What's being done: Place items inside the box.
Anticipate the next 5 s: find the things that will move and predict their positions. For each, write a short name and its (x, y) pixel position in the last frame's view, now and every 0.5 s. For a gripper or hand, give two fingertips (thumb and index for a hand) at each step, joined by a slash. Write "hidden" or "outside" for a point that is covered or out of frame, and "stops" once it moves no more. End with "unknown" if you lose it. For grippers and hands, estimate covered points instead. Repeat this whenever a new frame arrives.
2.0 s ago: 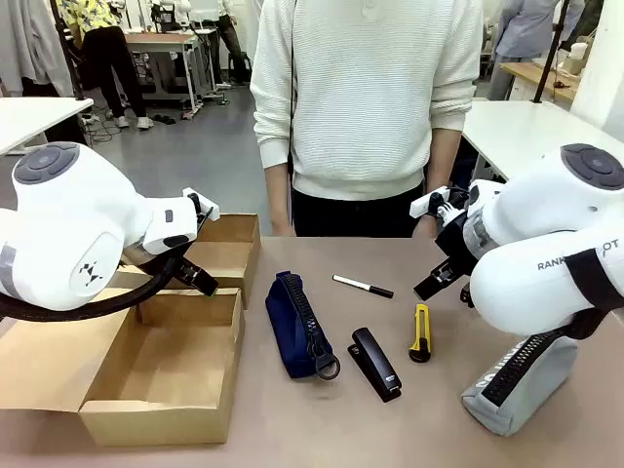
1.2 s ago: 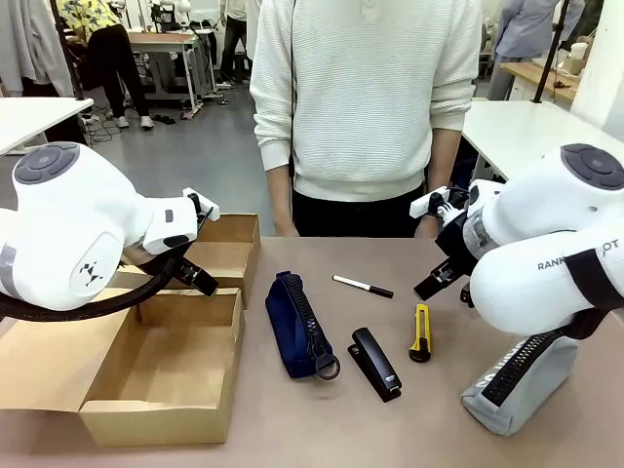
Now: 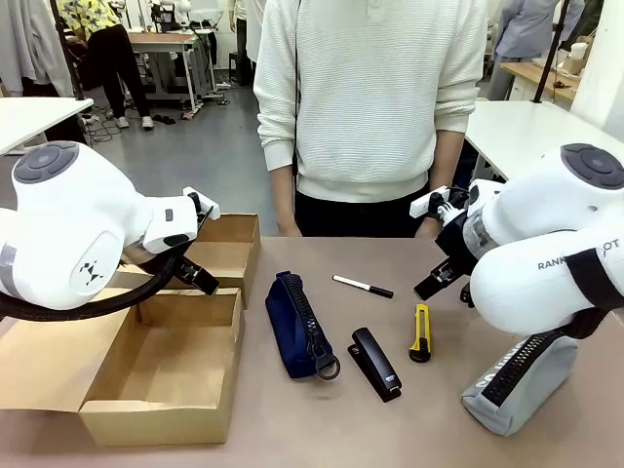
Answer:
yellow utility knife: (420, 333) (420, 333) (420, 333) (420, 333) (420, 333) (420, 333) (418, 325) (407, 284) (308, 220) (223, 236) (192, 260)
hand on the left: (300, 250)/(293, 265) (299, 250)/(293, 265) (298, 250)/(291, 265) (298, 250)/(291, 265) (299, 250)/(292, 265) (297, 248)/(290, 264) (298, 244)/(290, 260) (308, 235)/(295, 247) (287, 212)/(278, 223) (232, 242)/(214, 249) (213, 248)/(186, 256)
hand on the right: (414, 245)/(418, 261) (412, 245)/(416, 261) (414, 245)/(418, 261) (414, 245)/(418, 261) (404, 233)/(406, 247) (396, 253)/(401, 269) (407, 322)/(424, 347) (401, 287)/(409, 302) (354, 218)/(353, 236) (377, 224)/(381, 240) (404, 241)/(409, 256)
robot's left gripper: (213, 292)/(180, 271) (196, 240)/(160, 228) outside outside outside outside stops
robot's right gripper: (449, 270)/(417, 293) (488, 245)/(452, 256) outside outside outside outside outside outside outside (603, 323)/outside (531, 320)/(576, 363)

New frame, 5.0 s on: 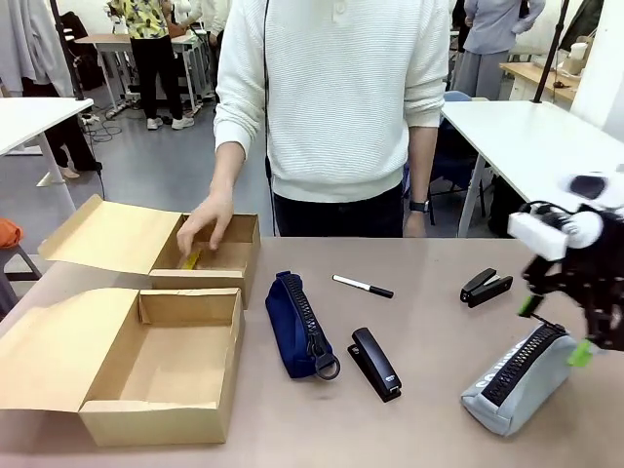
large glossy black stapler: (374, 365) (374, 365) (374, 365) (374, 365) (374, 365) (374, 365) (374, 365) (374, 365) (368, 344) (310, 252) (213, 235)
light gray pencil case: (521, 379) (521, 379) (518, 379) (520, 381) (521, 382) (548, 359) (575, 336) (602, 313) (587, 308) (555, 289) (453, 289)
hand on the left: (213, 248)/(186, 256) (283, 234)/(272, 239) (262, 237)/(253, 251) (264, 241)/(255, 254) (262, 239)/(253, 253) (306, 271)/(303, 292) (350, 304)/(352, 331) (394, 336)/(402, 370) (386, 343)/(392, 379) (326, 251)/(325, 271) (222, 238)/(203, 249)
hand on the right: (404, 241)/(409, 256) (388, 242)/(394, 258) (389, 239)/(395, 254) (398, 249)/(403, 264) (394, 245)/(399, 260) (402, 243)/(407, 259) (411, 241)/(415, 257) (419, 240)/(423, 255) (417, 236)/(420, 251) (417, 245)/(421, 260) outside
robot's right gripper: (531, 320)/(576, 363) (489, 316)/(531, 356) (497, 362)/(540, 397) (501, 370)/(544, 404) (506, 375)/(537, 401) (518, 384)/(527, 392) (526, 369)/(528, 371) (622, 333)/(622, 336) (584, 319)/(582, 319) (562, 291)/(559, 290) (383, 310)/(380, 310)

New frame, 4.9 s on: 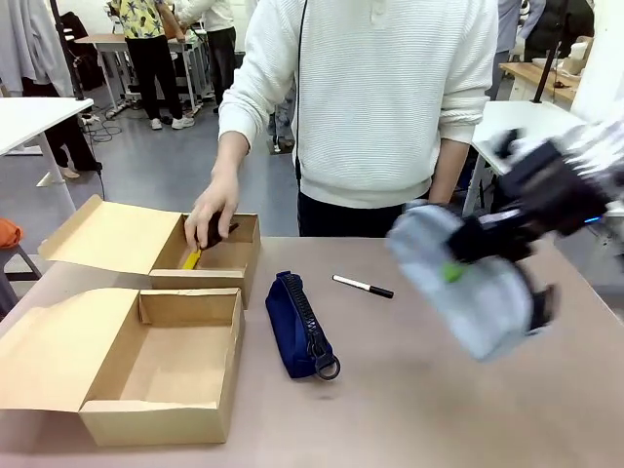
large glossy black stapler: (215, 232) (209, 247) (206, 255) hidden hidden hidden hidden hidden hidden hidden hidden
light gray pencil case: (467, 281) (399, 322) (294, 321) (184, 293) (164, 314) (162, 331) (161, 344) (160, 355) stops
hand on the left: (223, 235)/(203, 247) (218, 248)/(203, 261) (215, 256)/(204, 269) outside outside outside outside outside outside outside (375, 278)/(379, 294)
hand on the right: outside outside outside outside (388, 243)/(394, 258) outside outside outside outside outside (408, 239)/(412, 254)
robot's right gripper: (428, 286)/(425, 285) (345, 348)/(342, 348) (267, 331)/(263, 330) (168, 289)/(163, 287) (162, 305)/(158, 303) (165, 320)/(161, 319) (156, 342)/(152, 340) (172, 351)/(146, 343) (170, 351)/(134, 339) (166, 353)/(112, 331) (180, 336)/(120, 311)

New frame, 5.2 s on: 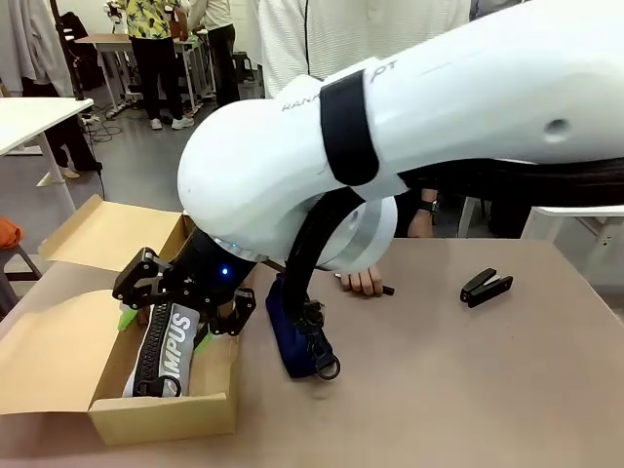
white pen with black cap: (365, 284) hidden hidden (222, 260) stops
hand on the left: (375, 278)/(379, 294) outside outside (270, 224)/(260, 237) (303, 216)/(300, 229) (275, 241)/(267, 256) (269, 242)/(261, 257) (266, 242)/(257, 258) (275, 239)/(266, 254) (305, 228)/(299, 241) (330, 254)/(325, 273)
hand on the right: (408, 239)/(412, 254) (404, 242)/(409, 258) (402, 244)/(407, 260) (398, 245)/(403, 261) (391, 244)/(396, 260) (386, 243)/(391, 258) (387, 245)/(392, 260) (389, 246)/(394, 262) (390, 242)/(395, 258) (395, 244)/(400, 259) (407, 243)/(412, 258)
robot's right gripper: (191, 347)/(124, 325) (189, 349)/(123, 327) (212, 333)/(147, 307) (371, 266)/(342, 202) (475, 207)/(476, 127) (541, 276)/(550, 211) (533, 297)/(538, 237) (537, 290)/(544, 228) (537, 290)/(544, 229) (523, 292)/(520, 234) (529, 287)/(491, 248)

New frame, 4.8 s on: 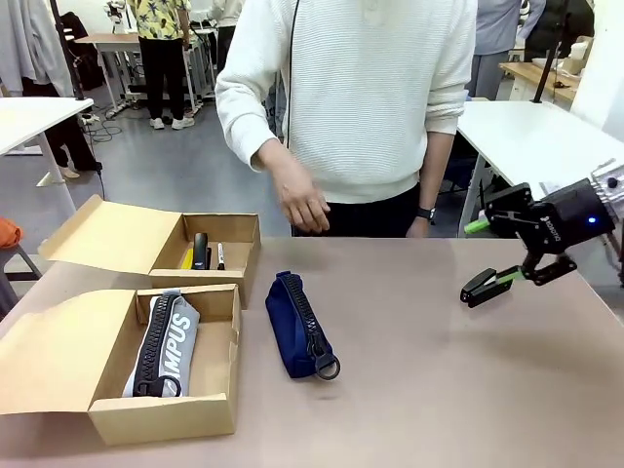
navy blue pencil case: (298, 326) (298, 326) (306, 308) (277, 220) (236, 217) (225, 230) (224, 240) (226, 247) stops
small black stapler: (486, 288) (486, 288) (486, 288) (486, 288) (486, 288) (486, 288) (486, 288) (485, 287) (485, 287) (485, 286) (501, 305)
hand on the left: (329, 210)/(327, 229) (331, 321)/(324, 339) (324, 293)/(321, 322) (274, 219)/(272, 240) (230, 230)/(220, 256) (219, 247)/(203, 265) (218, 258)/(198, 256) (229, 257)/(209, 269) (246, 249)/(232, 262) (264, 240)/(254, 255) (268, 240)/(261, 255)
hand on the right: (406, 244)/(410, 259) (409, 241)/(414, 256) (410, 241)/(415, 256) (407, 244)/(411, 260) (406, 246)/(410, 261) (403, 245)/(407, 260) (398, 244)/(402, 259) (392, 243)/(397, 258) (389, 241)/(394, 257) stops
robot's right gripper: (495, 279)/(467, 234) (543, 292)/(503, 254) (538, 268)/(499, 261) (518, 268)/(496, 268) (474, 263)/(482, 285) (464, 256)/(487, 283) (463, 265)/(489, 293) (468, 278)/(495, 303) (477, 289)/(483, 295) (478, 285)/(488, 296) (491, 290)/(497, 302)

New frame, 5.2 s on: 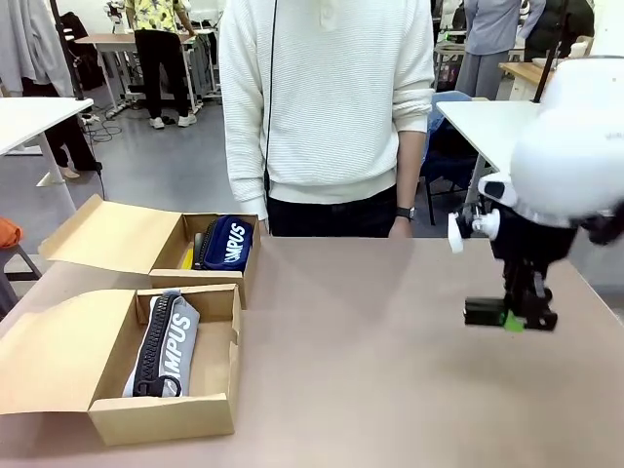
small black stapler: (510, 314) (518, 331) (482, 336) (402, 374) (414, 366) (424, 359) (414, 360) (370, 355) (314, 342) (341, 334) (253, 332)
small cardboard box with lid: (161, 249) (161, 249) (161, 249) (161, 249) (184, 247) (203, 248) (205, 255) stops
hand on the left: (269, 240)/(262, 255) (271, 238)/(263, 254) (259, 229)/(248, 243) (198, 195)/(170, 205) (210, 174)/(184, 190) (228, 169)/(205, 184) (254, 206)/(241, 209) (258, 213)/(249, 222) (266, 218)/(256, 226) (274, 241)/(266, 255) (267, 241)/(259, 255)
hand on the right: (387, 244)/(392, 259) (389, 245)/(394, 260) (314, 211)/(315, 227) (148, 218)/(133, 246) (173, 208)/(150, 229) (204, 209)/(182, 227) (236, 246)/(240, 263) (237, 263)/(244, 273) outside outside outside
robot's right gripper: (506, 310)/(509, 326) (514, 330)/(518, 347) (481, 329)/(482, 346) (404, 375)/(389, 390) (346, 353)/(321, 355) (432, 362)/(404, 359) (428, 368)/(401, 365) (368, 359)/(342, 358) (315, 341)/(289, 343) (361, 334)/(335, 332) (242, 329)/(215, 329)

